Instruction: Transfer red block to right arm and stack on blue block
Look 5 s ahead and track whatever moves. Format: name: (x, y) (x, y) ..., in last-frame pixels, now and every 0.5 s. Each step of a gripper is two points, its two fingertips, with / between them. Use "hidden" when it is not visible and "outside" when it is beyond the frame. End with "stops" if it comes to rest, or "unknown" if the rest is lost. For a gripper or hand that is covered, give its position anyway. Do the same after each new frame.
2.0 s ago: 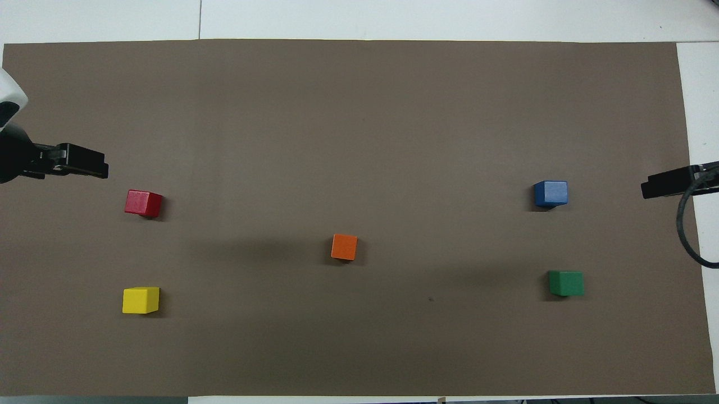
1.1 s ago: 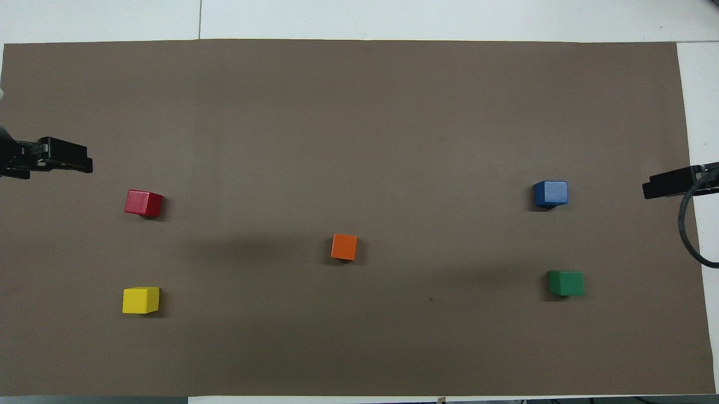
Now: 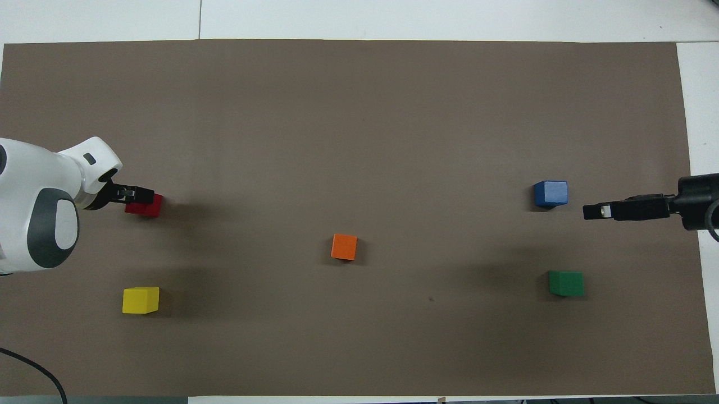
red block: (143, 203) (138, 200) (134, 196) (215, 209) (312, 221) (362, 227) (392, 266) (384, 272) (383, 272) (383, 270) (417, 255)
robot's left gripper: (147, 197)/(106, 194) (158, 201)/(121, 199) (149, 187)/(125, 197) (233, 193)/(218, 223) (328, 199)/(326, 234) (361, 206)/(370, 240) (392, 255)/(403, 288) (384, 254)/(396, 286) (383, 252)/(394, 284) (357, 227)/(380, 284) (227, 200)/(244, 257)
robot's right gripper: (597, 209)/(583, 212) (543, 215)/(557, 216) (503, 239)/(542, 234) (445, 242)/(494, 230) (405, 255)/(452, 242) (382, 261)/(426, 249) (364, 254)/(406, 242) (353, 265)/(385, 255) (355, 263)/(379, 256) (354, 262)/(378, 255) (388, 245)/(407, 235)

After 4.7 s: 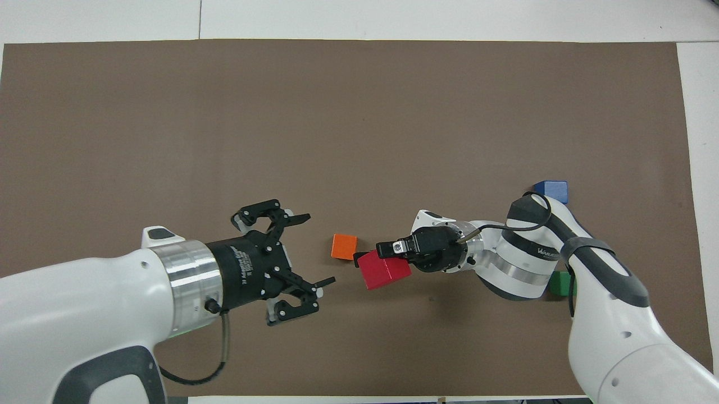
red block: (383, 269) (447, 242) (512, 227) (572, 212) (577, 187) (567, 180) (561, 183) stops
robot's left gripper: (305, 219)/(330, 277) (168, 195)/(172, 252) (147, 202)/(125, 251) (83, 186)/(28, 211) (86, 159)/(25, 168) (80, 176)/(17, 181) (80, 180)/(16, 183) stops
robot's right gripper: (357, 260)/(378, 251) (419, 235)/(430, 224) (497, 229)/(487, 226) (570, 202)/(547, 204) (586, 178)/(559, 177) (575, 171)/(550, 169) (570, 175)/(545, 172) (568, 180)/(544, 177) (570, 180)/(543, 177) (580, 180)/(539, 175) (624, 146)/(574, 147)

